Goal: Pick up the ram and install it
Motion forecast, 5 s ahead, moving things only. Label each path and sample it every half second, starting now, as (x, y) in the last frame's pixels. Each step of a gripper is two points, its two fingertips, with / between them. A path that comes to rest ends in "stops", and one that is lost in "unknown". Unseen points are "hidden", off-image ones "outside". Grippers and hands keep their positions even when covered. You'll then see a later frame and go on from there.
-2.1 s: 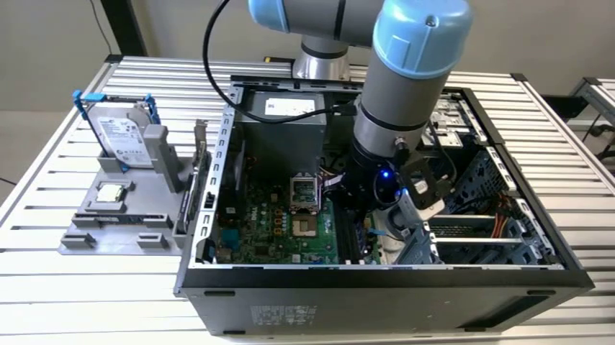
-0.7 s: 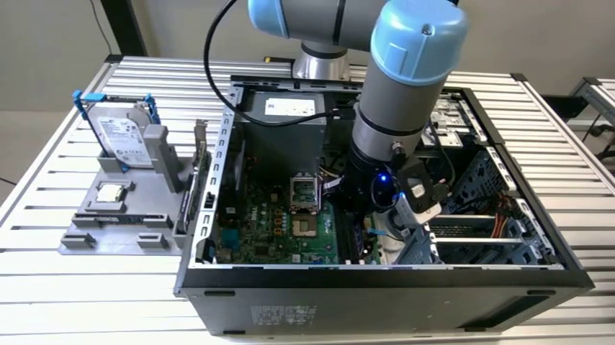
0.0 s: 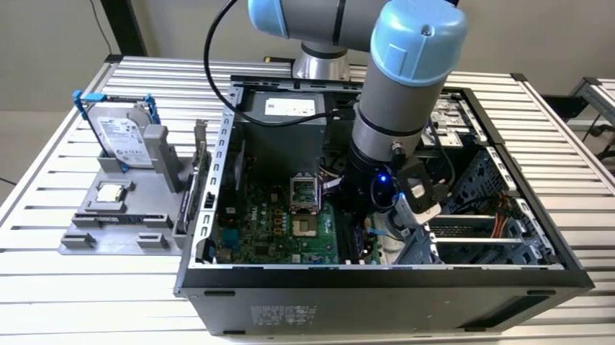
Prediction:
gripper: (360, 221)/(351, 221) (383, 217)/(331, 217) (384, 215)/(331, 215) (387, 208)/(333, 207) (390, 201)/(335, 201) (391, 200)/(335, 199) (361, 204)/(361, 204) stops

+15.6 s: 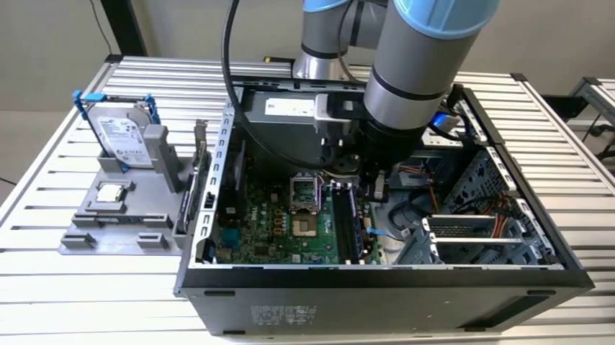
gripper: (362, 194)/(362, 194) (362, 194)/(362, 194) (362, 194)/(362, 194) (361, 196)/(361, 196) (360, 199)/(360, 199) (359, 203)/(359, 203) (358, 207)/(358, 207) (358, 211)/(358, 211) (357, 212)/(357, 212) (357, 212)/(357, 212) (359, 207)/(359, 207)

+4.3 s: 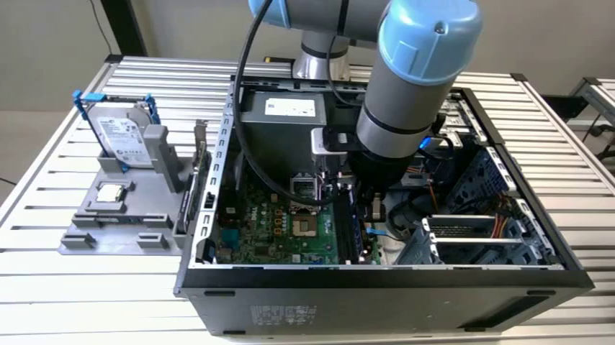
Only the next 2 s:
gripper: (357, 213)/(357, 213) (358, 209)/(358, 209) (360, 203)/(360, 203) (363, 195)/(363, 195) (365, 190)/(365, 190)

